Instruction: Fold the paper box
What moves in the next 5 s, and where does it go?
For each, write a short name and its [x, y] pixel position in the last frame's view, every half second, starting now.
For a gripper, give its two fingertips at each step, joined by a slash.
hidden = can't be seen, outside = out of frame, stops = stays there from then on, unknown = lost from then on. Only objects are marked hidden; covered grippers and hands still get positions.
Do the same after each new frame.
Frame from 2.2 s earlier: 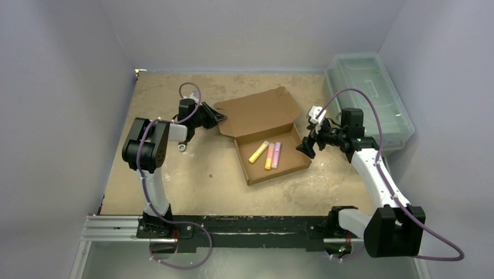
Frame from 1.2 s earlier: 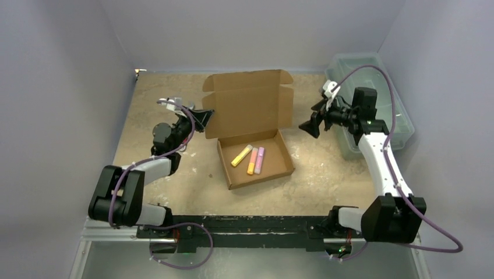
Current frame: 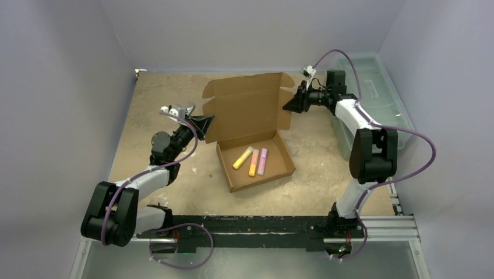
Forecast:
brown cardboard box: [250, 130] [255, 128] [260, 127] [261, 127] [262, 128] stops
yellow highlighter: [242, 158] [248, 151] [254, 148] [255, 148] [255, 149] [254, 150] [252, 150] [254, 151] [254, 154] stops
orange highlighter: [253, 163] [257, 157] [264, 154] [265, 153] [264, 155] [263, 156] [262, 157] stops
pink highlighter: [262, 161] [266, 156] [273, 154] [274, 154] [273, 155] [273, 156] [271, 158] stops
robot's left gripper: [213, 115]/[213, 115] [211, 117]/[216, 119] [188, 122]/[193, 122] [208, 125]/[210, 125] [226, 121]/[228, 122] [225, 120]/[228, 122] [228, 115]/[235, 121] [232, 116]/[233, 116] [226, 118]/[229, 120] [193, 93]/[211, 102] [227, 68]/[240, 84]
robot's right gripper: [283, 107]/[285, 104] [291, 106]/[291, 106] [299, 106]/[299, 106] [299, 106]/[299, 106] [298, 107]/[298, 107] stops

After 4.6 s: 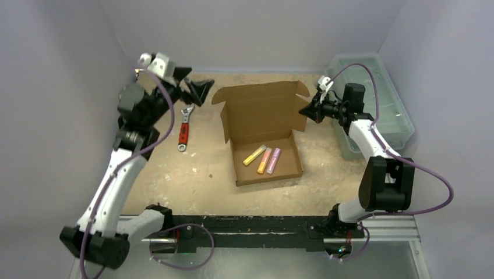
brown cardboard box: [263, 130] [263, 130] [262, 131] [258, 134] [255, 136] [255, 137] [254, 138] [251, 139] stops
yellow highlighter: [254, 155] [254, 155] [254, 155] [250, 157] [248, 158] [248, 159] [248, 159] [245, 159] [244, 158] stops
orange highlighter: [264, 160] [264, 160] [264, 160] [261, 161] [260, 162] [259, 162] [259, 162] [256, 163] [255, 162] [254, 161] [251, 164]
pink highlighter: [273, 160] [273, 160] [273, 160] [271, 160] [268, 160] [268, 160] [268, 160] [265, 162] [264, 161] [263, 160] [260, 164]
robot's left gripper: [194, 69]/[214, 80] [239, 73]/[249, 90] [249, 84]/[252, 91] [245, 94]/[246, 95] [240, 97]/[241, 98] [239, 100]/[239, 101] [239, 101]/[240, 102] [240, 102]/[241, 102] [240, 100]/[240, 101] stops
robot's right gripper: [299, 111]/[299, 111] [299, 111]/[299, 111] [298, 111]/[298, 111] [296, 113]/[297, 112] [295, 120]/[297, 115] [300, 104]/[300, 104] [281, 115]/[281, 115] [280, 118]/[282, 113] [279, 118]/[280, 110] [279, 119]/[279, 110] [276, 120]/[276, 115]

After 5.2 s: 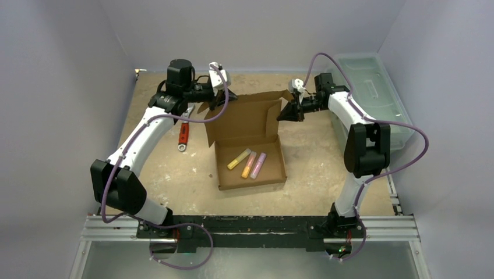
robot's left gripper: [238, 97]/[238, 98] [231, 90]/[234, 96] [181, 91]/[194, 95] [199, 126]/[202, 126] [214, 128]/[216, 128] [212, 130]/[214, 130] stops
robot's right gripper: [276, 118]/[276, 117] [276, 120]/[276, 119] [278, 121]/[278, 120] [278, 122]/[278, 121] [278, 123]/[278, 123] [280, 126]/[280, 126] [280, 129]/[280, 129] [281, 130]/[281, 129] [283, 130]/[282, 126] [286, 130]/[286, 121] [284, 131]/[285, 120]

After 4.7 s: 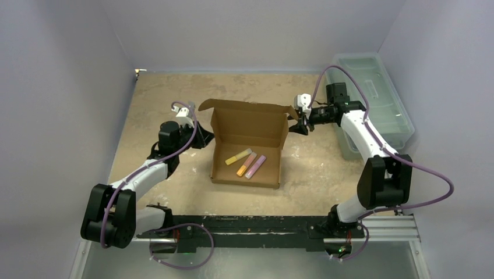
brown cardboard box: [247, 143] [247, 143] [247, 149] [247, 158] [246, 161] stops
robot's left gripper: [212, 134]/[214, 135] [213, 133]/[215, 133] [214, 138]/[216, 138] [213, 141]/[215, 141] [203, 153]/[204, 152] [180, 132]/[195, 129] [214, 141]/[222, 141] [214, 151]/[219, 150] [221, 148]/[223, 147] [213, 137]/[219, 134] [203, 150]/[215, 145]
robot's right gripper: [286, 130]/[286, 119] [282, 133]/[284, 122] [281, 137]/[282, 125] [284, 149]/[283, 136] [286, 150]/[284, 136] [302, 154]/[302, 137] [280, 170]/[276, 154] [257, 182]/[256, 179] [265, 164]/[265, 159] [281, 141]/[290, 133] [279, 141]/[286, 132]

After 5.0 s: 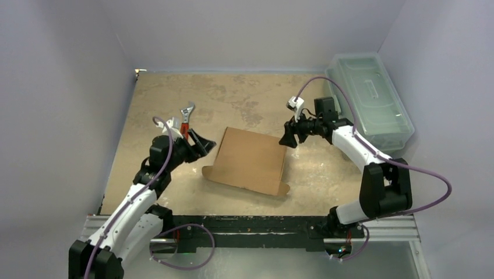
brown cardboard box: [249, 162] [249, 162] [249, 162] [249, 162] [250, 159] [253, 152] [253, 151] stops
robot's left gripper: [202, 148]/[214, 143] [203, 173]/[212, 163] [222, 189]/[237, 181] [234, 196]/[249, 187] [237, 180]/[245, 169] [235, 162]/[244, 152] [233, 160]/[243, 152] [225, 171]/[236, 164] [229, 170]/[238, 162] [232, 169]/[240, 161] [235, 167]/[241, 157]
robot's right gripper: [279, 142]/[286, 133] [274, 136]/[280, 125] [273, 136]/[279, 125] [274, 137]/[280, 127] [274, 136]/[280, 125] [277, 137]/[283, 123] [276, 147]/[280, 133] [277, 135]/[284, 128] [279, 139]/[286, 136] stops

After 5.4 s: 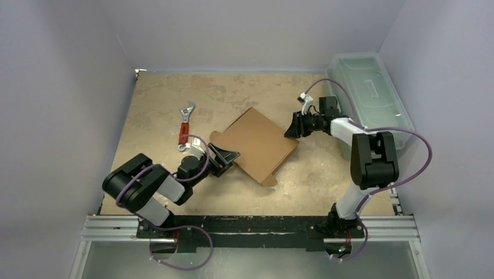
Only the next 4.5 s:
robot's left gripper: [233, 162]/[239, 153] [214, 157]/[227, 149] [224, 95]/[240, 98] [239, 113]/[245, 115] [241, 114]/[242, 114] [228, 123]/[228, 123] [219, 140]/[219, 140] [218, 143]/[219, 142] stops
robot's right gripper: [285, 134]/[290, 133] [289, 128]/[297, 120] [288, 142]/[293, 133] [287, 149]/[291, 140] [287, 149]/[291, 141] [286, 147]/[291, 138] [283, 137]/[292, 127] [283, 134]/[290, 131] [281, 130]/[287, 128] [282, 131]/[286, 129]

